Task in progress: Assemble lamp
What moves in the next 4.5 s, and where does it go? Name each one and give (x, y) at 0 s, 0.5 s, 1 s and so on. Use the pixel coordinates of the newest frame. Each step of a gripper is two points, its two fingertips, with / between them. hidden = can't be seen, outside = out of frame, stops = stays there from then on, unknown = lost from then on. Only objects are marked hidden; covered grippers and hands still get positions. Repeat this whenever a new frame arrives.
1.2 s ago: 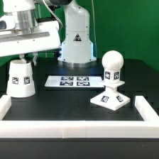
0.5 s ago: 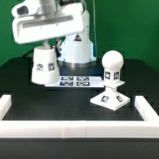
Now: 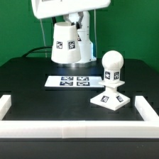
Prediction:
white lamp shade: (66, 43) (69, 41) (84, 39) (98, 38) (110, 40) (113, 53) (113, 61) (112, 70) stops
gripper: (74, 30)/(75, 30) (79, 27)/(80, 26) (95, 14)/(97, 14) (116, 10)/(118, 10) (124, 25)/(125, 25) (126, 40)/(128, 40) (122, 44)/(127, 44) (103, 43)/(125, 40) (95, 40)/(121, 37) (95, 40)/(121, 37)

